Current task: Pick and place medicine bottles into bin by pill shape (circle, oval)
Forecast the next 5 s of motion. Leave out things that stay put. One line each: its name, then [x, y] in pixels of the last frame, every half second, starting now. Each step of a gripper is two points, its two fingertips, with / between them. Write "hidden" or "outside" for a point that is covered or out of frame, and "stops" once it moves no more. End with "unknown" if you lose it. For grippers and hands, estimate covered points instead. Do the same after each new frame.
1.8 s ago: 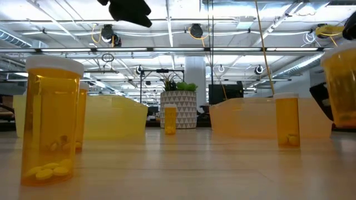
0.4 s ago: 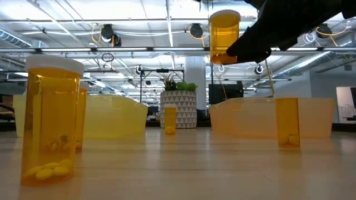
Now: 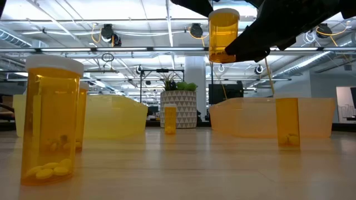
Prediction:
amber pill bottle with white cap: [224, 36] [223, 35] [223, 35] [224, 35] [216, 32] [183, 34] [141, 57] [99, 79] hidden hidden hidden
robot's left gripper: [215, 15]/outside [223, 27]/[232, 13] [225, 33]/[231, 23] [226, 32]/[231, 24] [224, 31]/[229, 23] [183, 34]/[185, 29] [133, 55]/[135, 54] [99, 83]/[102, 83] [89, 102]/[92, 102] [90, 108]/[93, 109] [89, 107]/[93, 109]
robot's right gripper: [228, 53]/[223, 61] [227, 52]/[223, 60] [227, 52]/[222, 60] [227, 52]/[222, 60] [232, 48]/[223, 61] [267, 20]/[248, 44] [274, 13]/[251, 40] [268, 10]/[246, 35] [258, 16]/[239, 36] [251, 12]/[233, 31] [251, 12]/[234, 31]

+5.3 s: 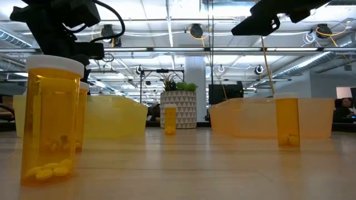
robot's left gripper: [87, 105]/[91, 107] [86, 100]/[88, 101] [94, 84]/[95, 83] [100, 60]/[97, 53] [94, 30]/[81, 9] outside [75, 11]/outside [92, 75]/[36, 70] [88, 92]/[37, 95] [96, 92]/[51, 95] [93, 106]/[50, 113]
robot's right gripper: [251, 12]/[234, 32] [250, 9]/[235, 33] [224, 13]/[211, 41] [189, 22]/[182, 49] [200, 34]/[187, 59] [212, 14]/[197, 44] outside/[218, 25] outside/[222, 30] stops

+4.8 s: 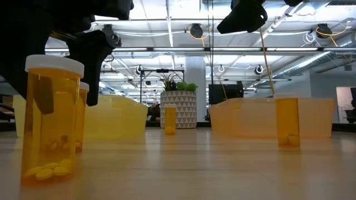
amber pill bottle with white cap: [68, 117] [70, 116] [78, 103] [82, 132] [82, 132] [83, 132] [91, 131] [103, 128] [116, 131] stops
robot's left gripper: [93, 105]/[48, 114] [87, 106]/[55, 110] [96, 76]/[71, 71] [107, 41]/[91, 31] [103, 72]/[33, 69] [111, 122]/[33, 139] [111, 139]/[60, 156] [112, 126]/[88, 133] [122, 95]/[113, 95] [96, 34]/[92, 33] [86, 51]/[83, 51]
robot's right gripper: outside/[222, 30] outside/[221, 30] outside/[221, 30] outside/[221, 30] outside/[221, 31] outside/[219, 32] outside/[220, 32] outside/[220, 33] outside/[220, 34] [200, 22]/[176, 49] [152, 80]/[127, 97]

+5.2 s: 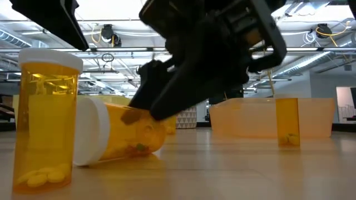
amber pill bottle with white cap: [115, 131] [108, 131] [107, 124] [150, 62] [171, 36] [179, 24] [185, 14] [182, 3] [182, 2] [181, 1] [160, 22]
robot's left gripper: [87, 49]/[84, 49] [95, 43]/[91, 42] [95, 43]/[91, 42] [106, 26]/[101, 21] outside outside [169, 8]/outside [175, 8]/outside outside [176, 0]/outside [172, 8]/outside
robot's right gripper: [159, 118]/[130, 124] [153, 145]/[132, 142] [151, 137]/[135, 135] [181, 71]/[168, 81] [182, 39]/[180, 47] [191, 31]/[193, 35] [191, 23]/[194, 25] [190, 13]/[193, 15] [190, 12]/[193, 14] [189, 10]/[193, 13] [193, 17]/[197, 21]

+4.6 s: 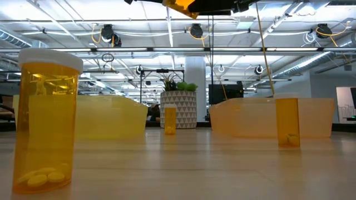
amber pill bottle with white cap: [181, 1] [154, 28] [127, 54] [114, 79] [111, 93] hidden hidden hidden hidden hidden hidden
robot's left gripper: [176, 0]/outside [168, 12]/[172, 4] [129, 51]/[126, 47] [119, 75]/[116, 73] [109, 100]/[103, 102] [112, 106]/[104, 110] [114, 80]/[107, 79] [132, 33]/[129, 27] [131, 30]/[127, 23] [140, 26]/[135, 18] [142, 31]/[139, 24]
robot's right gripper: [189, 10]/[193, 13] [198, 23]/[200, 26] [204, 26]/[205, 28] [204, 26]/[204, 28] [204, 26]/[204, 27] [204, 26]/[204, 27] [210, 16]/[209, 21] outside outside outside outside

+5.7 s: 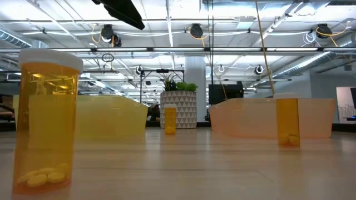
amber pill bottle with label: hidden hidden hidden hidden hidden hidden hidden hidden [232, 19] [221, 28] [221, 28]
robot's left gripper: [144, 28]/[141, 21] [145, 28]/[142, 21] [145, 28]/[142, 21] [146, 27]/[143, 19] [146, 27]/[144, 19] [148, 25]/[146, 16] [156, 15]/[157, 2] outside outside [206, 11]/[214, 3] [217, 19]/[227, 13]
robot's right gripper: outside outside outside outside outside outside outside [297, 47]/[278, 60] [220, 37]/[218, 43] [213, 45]/[213, 49] [213, 45]/[212, 48]

